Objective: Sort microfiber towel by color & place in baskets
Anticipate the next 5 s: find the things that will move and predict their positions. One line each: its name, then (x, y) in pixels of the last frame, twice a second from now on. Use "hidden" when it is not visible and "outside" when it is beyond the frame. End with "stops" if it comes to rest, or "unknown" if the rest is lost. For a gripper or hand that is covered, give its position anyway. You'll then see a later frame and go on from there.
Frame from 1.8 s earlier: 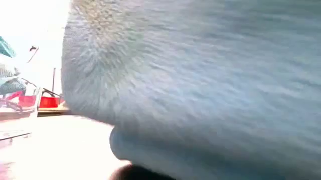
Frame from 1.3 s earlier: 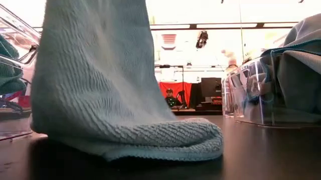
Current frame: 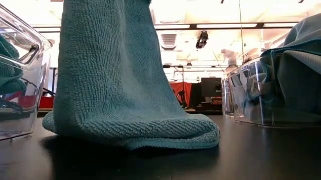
teal microfiber towel: (116, 84) (108, 85) (112, 86) (120, 87) (120, 87) (113, 85) hidden hidden hidden hidden hidden

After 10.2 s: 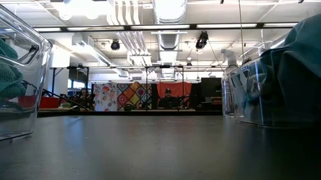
teal microfiber towel: (308, 40) (225, 29) (181, 26) (151, 21) (143, 19) (146, 17) (145, 18) (135, 34) (85, 33) (46, 14) (30, 13)

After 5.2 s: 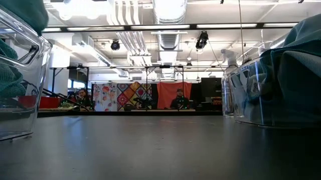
teal microfiber towel: (24, 14) (21, 34) (22, 34) (22, 34) (22, 34) (22, 34) (23, 35) (23, 40) stops

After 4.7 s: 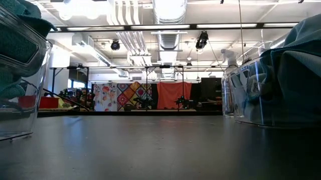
teal microfiber towel: hidden hidden hidden hidden hidden (255, 78) (241, 56) (217, 31) (188, 25) (160, 18) (136, 15)

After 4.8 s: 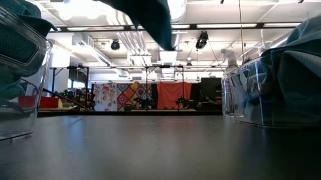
teal microfiber towel: (23, 40) (23, 40) (23, 40) (22, 41) (22, 42) (21, 46) stops
teal microfiber towel: (143, 14) (125, 16) (106, 17) (70, 13) (29, 6) (13, 4) (16, 4) stops

